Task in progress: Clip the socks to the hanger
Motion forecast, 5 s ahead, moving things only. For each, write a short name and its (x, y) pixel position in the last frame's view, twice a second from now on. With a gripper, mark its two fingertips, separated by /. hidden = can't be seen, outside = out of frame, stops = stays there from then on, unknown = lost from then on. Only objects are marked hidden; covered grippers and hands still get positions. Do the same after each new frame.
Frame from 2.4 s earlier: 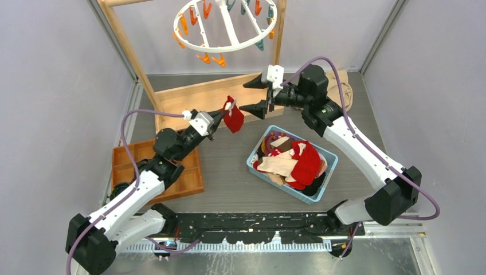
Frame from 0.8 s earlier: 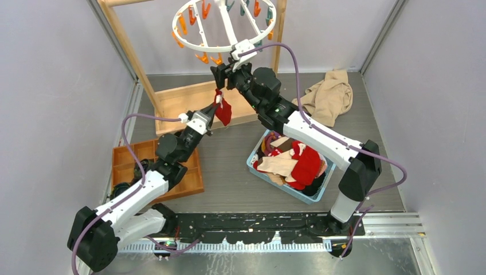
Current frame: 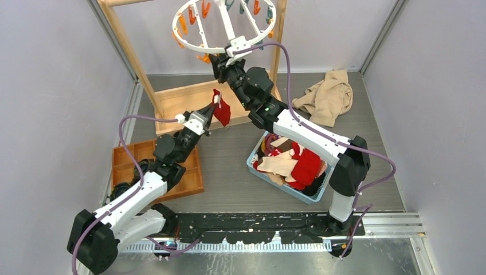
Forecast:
red sock with white pompom: (221, 109) (223, 103) (223, 97) (220, 91) (223, 94) (226, 96) (227, 94) stops
robot's left gripper: (214, 102)/(215, 103) (219, 97)/(220, 97) (218, 83)/(219, 84) (219, 80)/(219, 80) (221, 82)/(222, 82) (225, 80)/(226, 80) (225, 77)/(226, 77) (226, 73)/(227, 74) (226, 72)/(227, 73) (224, 71)/(228, 73) (208, 79)/(225, 88)
robot's right gripper: (210, 55)/(215, 53) (209, 54)/(214, 52) (212, 58)/(217, 56) (214, 58)/(219, 56) (215, 56)/(221, 54) (216, 56)/(222, 55) (217, 57)/(222, 56) (217, 57)/(222, 56) (216, 57)/(224, 55) (214, 61)/(239, 54) (239, 79)/(261, 66)

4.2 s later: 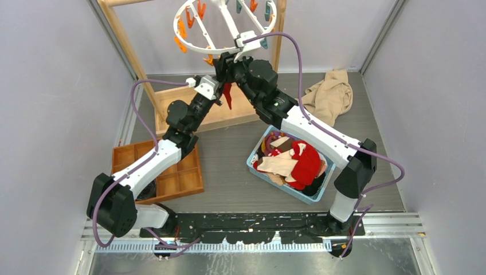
red sock with white pompom: (226, 88) (227, 89) (224, 90) (217, 89) (216, 89) (212, 88) (210, 87) (207, 86) (207, 84) (206, 84) (202, 84)
red sock with white pompom: (306, 162) (306, 162) (306, 162) (306, 162) (306, 162) (306, 162) (306, 162) (306, 159) (304, 149) (296, 140) (275, 138)
robot's left gripper: (226, 72)/(227, 72) (217, 70)/(229, 77) (204, 93)/(221, 102) (209, 130)/(223, 132) (208, 141)/(219, 141) (207, 148)/(214, 145) (208, 151)/(214, 147) (211, 152)/(217, 147) (210, 148)/(217, 144) (223, 142)/(227, 139) (234, 140)/(235, 131)
robot's right gripper: (214, 60)/(227, 56) (224, 67)/(248, 58) (255, 89)/(274, 75) (275, 130)/(288, 115) (297, 153)/(311, 144) (302, 152)/(315, 150) (309, 152)/(310, 152) (303, 149)/(314, 150) (313, 139)/(313, 139) (302, 124)/(302, 124) (272, 125)/(273, 125)

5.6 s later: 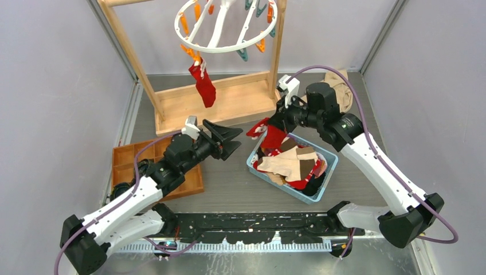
red sock with white pompom: (270, 134) (269, 132) (264, 136) (265, 143) (261, 145) (238, 148) (240, 148) (240, 151) (240, 154) (240, 160) (243, 163)
robot's left gripper: (240, 142)/(241, 129) (241, 141)/(243, 128) (250, 136)/(251, 122) (251, 132)/(252, 120) (253, 124)/(253, 123) (235, 143)/(235, 144) (242, 149)/(242, 150) (243, 149)/(243, 150) (243, 147)/(243, 148) (242, 158)/(242, 158) (244, 161)/(244, 162)
robot's right gripper: (268, 121)/(269, 121) (267, 119)/(267, 119) (262, 123)/(262, 123) (261, 131)/(261, 131) (261, 139)/(262, 135) (261, 159)/(266, 135) (247, 152)/(250, 130) (249, 141)/(249, 133) (250, 148)/(252, 127) (257, 169)/(252, 143) (253, 170)/(248, 156)

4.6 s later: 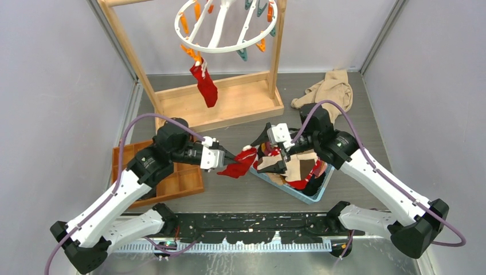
red sock with white pompom: (240, 163) (244, 164) (248, 164) (248, 157) (250, 157) (250, 168) (251, 169) (254, 164) (257, 156) stops
robot's left gripper: (242, 160)/(242, 161) (244, 162)/(244, 163) (238, 146)/(242, 165) (241, 136)/(246, 147) (247, 148)/(247, 149) (248, 160)/(248, 161) (250, 161)/(250, 162) (249, 157)/(250, 161) (231, 128)/(244, 143) (236, 124)/(244, 139) (249, 132)/(250, 142)
robot's right gripper: (257, 171)/(250, 146) (252, 164)/(250, 159) (254, 148)/(254, 148) (253, 145)/(253, 144) (254, 163)/(255, 146) (259, 177)/(255, 154) (256, 173)/(253, 160) (254, 164)/(254, 163) (262, 138)/(262, 137) (259, 140)/(259, 139) (255, 142)/(255, 141)

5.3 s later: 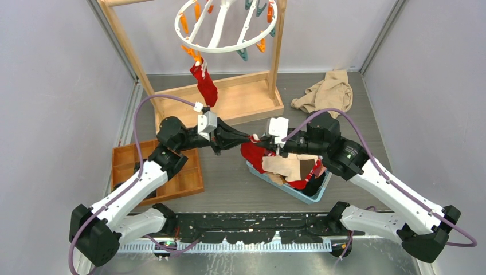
red sock with white pompom: (204, 84) (204, 84) (204, 84) (204, 84) (204, 84) (204, 83) (204, 82) (203, 80) (203, 77) (203, 74) (201, 72)
red sock with white pompom: (254, 153) (253, 150) (255, 147) (260, 139) (266, 130) (270, 122) stops
robot's left gripper: (250, 137)/(250, 138) (248, 133)/(248, 134) (248, 130)/(248, 131) (233, 113)/(242, 131) (224, 95)/(240, 101) (226, 74)/(243, 75) (234, 60)/(251, 60) (234, 50)/(250, 50) (233, 43)/(248, 43) (233, 38)/(249, 39) (240, 39)/(248, 40)
robot's right gripper: (255, 143)/(255, 141) (253, 146)/(254, 136) (253, 140)/(254, 135) (255, 134)/(255, 134) (267, 118)/(267, 118) (272, 110)/(272, 110) stops

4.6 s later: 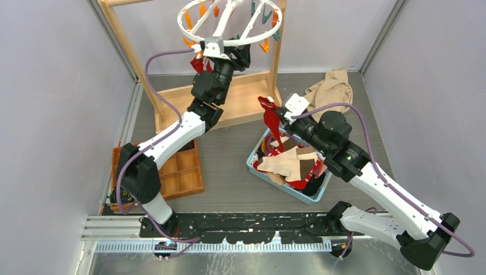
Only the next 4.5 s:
red sock with white pompom: (203, 73) (200, 71) (200, 71) (200, 71) (200, 71) (194, 67) stops
red sock with white pompom: (271, 120) (271, 120) (271, 120) (271, 120) (271, 120) (264, 110) (258, 98) (252, 87) (249, 82) (247, 79)
robot's left gripper: (234, 38)/(248, 39) (241, 39)/(248, 40) (238, 40)/(249, 41) (236, 40)/(247, 41) (238, 38)/(246, 39) (235, 37)/(241, 36) stops
robot's right gripper: (274, 107)/(274, 107) (274, 107)/(274, 107) (273, 107)/(273, 107) (273, 107)/(273, 107) (273, 107)/(273, 107) (266, 98)/(266, 98) (259, 86)/(259, 86) (254, 72)/(254, 72) (252, 66)/(252, 66) (249, 66)/(249, 65)

